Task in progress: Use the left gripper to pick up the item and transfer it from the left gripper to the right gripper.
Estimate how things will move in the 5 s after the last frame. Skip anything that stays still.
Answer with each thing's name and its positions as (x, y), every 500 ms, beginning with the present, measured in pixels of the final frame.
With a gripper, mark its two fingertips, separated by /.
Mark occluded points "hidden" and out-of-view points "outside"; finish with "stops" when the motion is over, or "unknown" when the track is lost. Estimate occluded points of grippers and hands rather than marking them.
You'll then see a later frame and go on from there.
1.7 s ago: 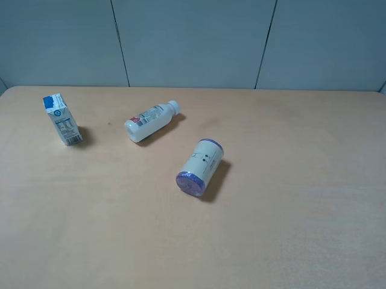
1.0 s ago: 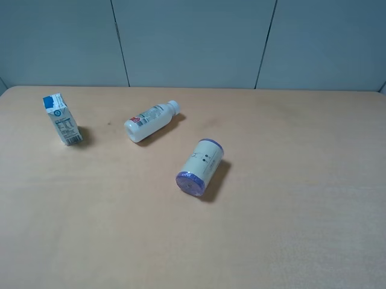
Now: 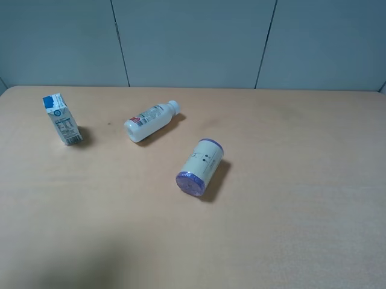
blue and white milk carton: (63, 119) (63, 119) (63, 119) (63, 119) (64, 119) (67, 117) (60, 102) (44, 67) (73, 58) (138, 80) (179, 105)
left gripper: outside outside (10, 105)/(59, 95) (32, 120)/(82, 109) (44, 126)/(86, 116) (57, 122)/(77, 117) (50, 107)/(71, 102) (26, 69)/(55, 66) (54, 54)/(84, 54) (126, 71)/(144, 81) (172, 96)/(181, 112)

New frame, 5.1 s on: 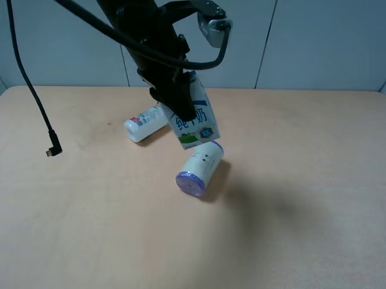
blue and white milk carton: (189, 111) (217, 107) (220, 107) (222, 105) (224, 104) (224, 104) (222, 105) (221, 107) (221, 107) (220, 107) (219, 110)
left gripper: (183, 102)/(190, 120) (212, 97)/(213, 119) (216, 96)/(215, 119) (220, 95)/(217, 117) (223, 93)/(219, 116) (223, 93)/(220, 116) (225, 92)/(221, 119) (237, 80)/(229, 133) (201, 52)/(193, 111) (154, 18)/(146, 79) (93, 36)/(88, 100)
right gripper: outside (323, 141)/(364, 108) (241, 138)/(276, 96) (221, 141)/(251, 99) (205, 143)/(231, 100) (204, 139)/(227, 100) (209, 134)/(224, 109) (209, 137)/(224, 111) (209, 137)/(224, 112) stops

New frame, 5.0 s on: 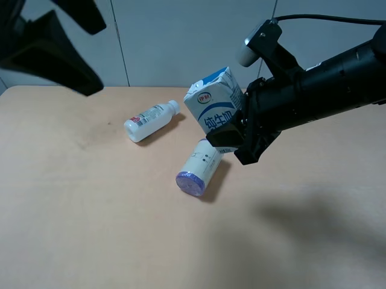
blue and white milk carton: (219, 110) (218, 112) (218, 113) (218, 113) (218, 113) (218, 113) (222, 105) (247, 90) (287, 93) (292, 117) (296, 142)
left gripper: (100, 29)/(95, 91) (13, 123)/(9, 203) outside outside outside outside outside outside outside outside outside
right gripper: (209, 140)/(224, 114) (208, 142)/(223, 117) (208, 143)/(223, 117) (208, 143)/(223, 118) (208, 143)/(223, 118) (208, 143)/(223, 117) (209, 134)/(227, 113) (231, 117)/(253, 104) (269, 118)/(294, 109) (277, 140)/(302, 130) (285, 163)/(309, 152)

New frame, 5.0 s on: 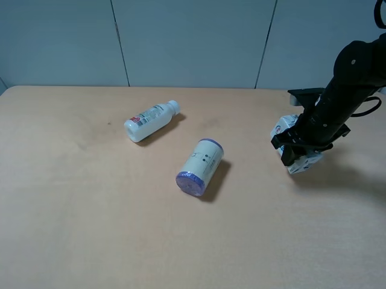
blue and white milk carton: (297, 144) (290, 148) (285, 151) stops
right gripper: (286, 164)/(309, 154) (278, 163)/(310, 154) (274, 161)/(311, 153) (290, 133)/(334, 126) (318, 126)/(370, 120) (355, 174)/(385, 167) outside outside outside outside outside

